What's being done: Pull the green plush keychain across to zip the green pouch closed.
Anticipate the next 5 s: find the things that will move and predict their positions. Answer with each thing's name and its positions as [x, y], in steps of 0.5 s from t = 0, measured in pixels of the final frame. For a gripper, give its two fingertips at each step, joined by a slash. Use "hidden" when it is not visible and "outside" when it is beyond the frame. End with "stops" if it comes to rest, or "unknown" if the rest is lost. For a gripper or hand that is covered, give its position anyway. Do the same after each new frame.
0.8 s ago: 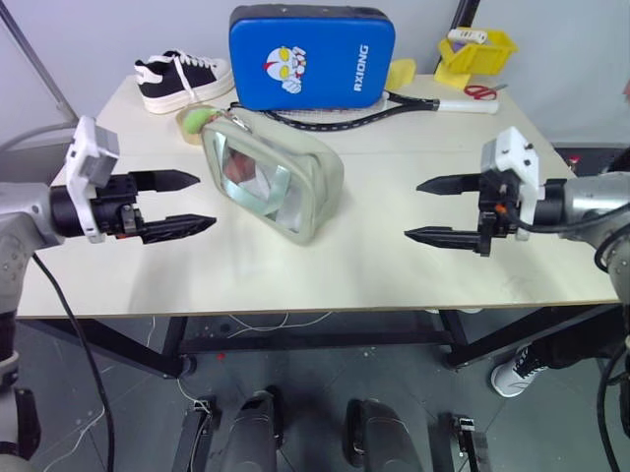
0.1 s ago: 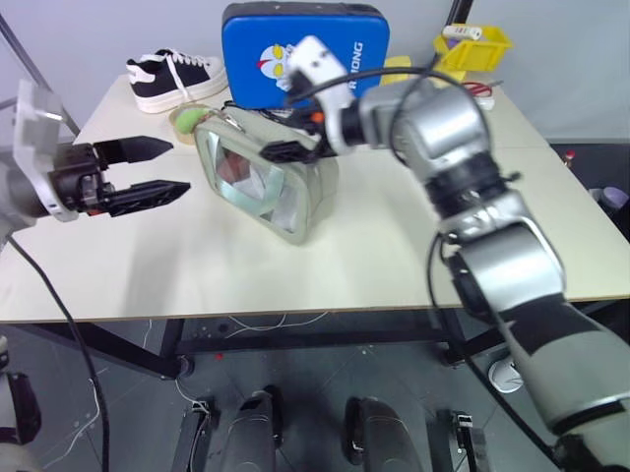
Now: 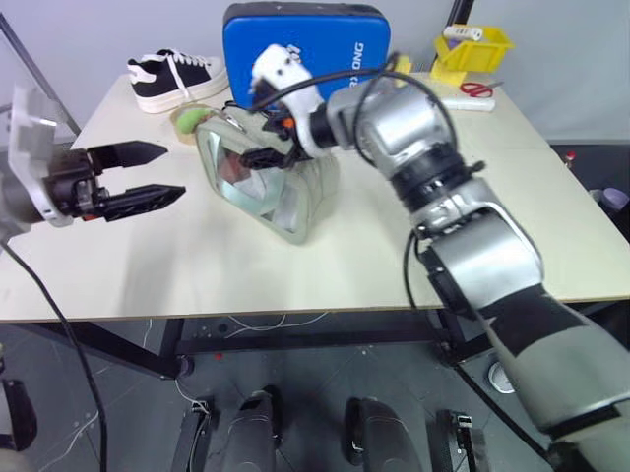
green pouch with clear window: [268, 175] [275, 188] [298, 207] [309, 215] [304, 214] [302, 212] [301, 211] [299, 210] [298, 208] [302, 208] [307, 212]
green plush keychain: [193, 120] [186, 135] [206, 172] [220, 192] [217, 185] [220, 178] [236, 171] [262, 164] [288, 157] [289, 155] [294, 153]
left gripper: [167, 149]/[186, 189] [169, 154]/[189, 195] [184, 158]/[201, 201] [199, 167]/[215, 206] [203, 166]/[220, 197] [199, 157]/[217, 181] [201, 149]/[220, 171] [207, 141]/[226, 165] [213, 133]/[232, 159] [234, 188]/[239, 201] [246, 198]/[247, 201]
right gripper: [254, 125]/[239, 160] [286, 142]/[277, 164] [316, 168]/[312, 192] [354, 190]/[350, 208] [368, 197]/[363, 208] [367, 197]/[361, 208] [365, 196]/[359, 208] [364, 195]/[358, 207] [362, 195]/[356, 206] [360, 184]/[353, 207] [323, 166]/[312, 195]

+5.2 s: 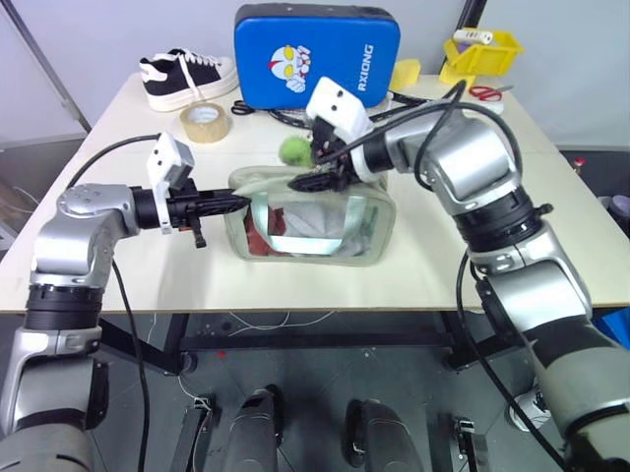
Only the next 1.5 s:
green plush keychain: [298, 151] [359, 149] [446, 162] hidden
right gripper: [300, 158]/[287, 185] [362, 149]/[356, 158] [430, 190]/[424, 200] [399, 246]/[398, 253]

